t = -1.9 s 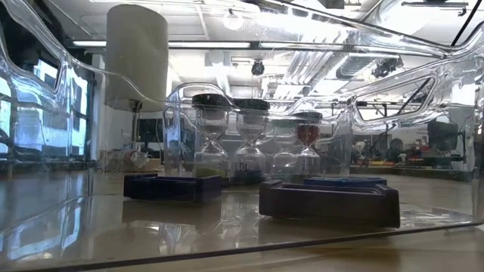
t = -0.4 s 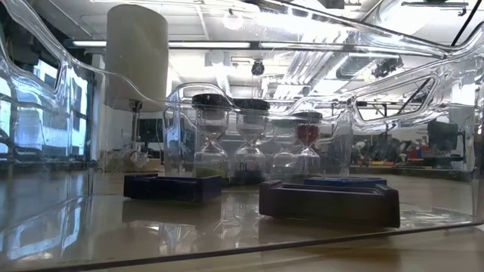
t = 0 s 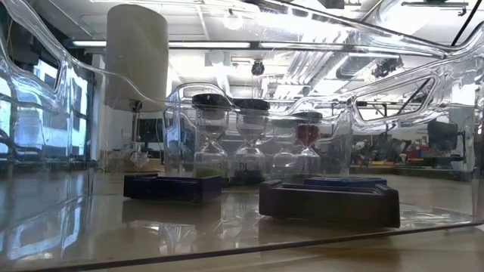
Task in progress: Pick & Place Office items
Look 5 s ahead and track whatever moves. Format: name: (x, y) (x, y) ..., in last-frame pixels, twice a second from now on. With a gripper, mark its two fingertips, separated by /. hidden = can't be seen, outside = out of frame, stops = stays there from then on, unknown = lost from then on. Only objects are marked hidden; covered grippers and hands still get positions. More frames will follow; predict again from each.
teal ink pad: hidden hidden (244, 27) (231, 41) (215, 99) (197, 185) (194, 202) stops
robot's left gripper: outside outside (251, 48)/(262, 12) (231, 72)/(240, 40) (226, 102)/(232, 72) (237, 88)/(244, 47) outside outside outside outside outside

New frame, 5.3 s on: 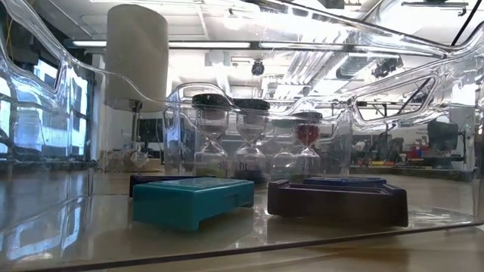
robot's left gripper: outside (1, 28)/outside (72, 50)/(75, 22) (90, 31)/outside (81, 27)/outside (61, 8)/outside outside outside outside outside outside

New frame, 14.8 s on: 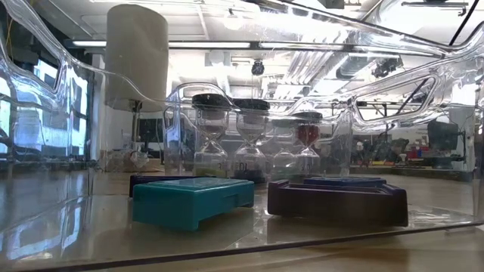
orange hourglass: hidden hidden hidden hidden hidden hidden hidden hidden (304, 29) (300, 57) (292, 71)
robot's right gripper: outside outside outside outside outside outside outside outside (319, 15)/(311, 30) (308, 51)/(301, 59) (299, 64)/(292, 69)

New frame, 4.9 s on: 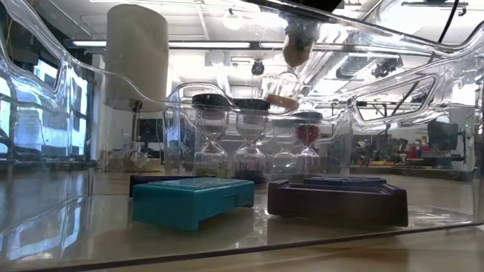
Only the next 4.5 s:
orange hourglass: (292, 70) (291, 74) (290, 77) (291, 81) (294, 97) (291, 108) (288, 120) (285, 131) (286, 142) (281, 140)
robot's right gripper: (299, 64)/(292, 69) (298, 72)/(293, 76) (292, 69)/(287, 75) (296, 71)/(292, 76) (298, 96)/(292, 99) (289, 98)/(284, 102) (290, 114)/(285, 117) (287, 119)/(282, 121) (288, 134)/(283, 135) (282, 135)/(277, 136)

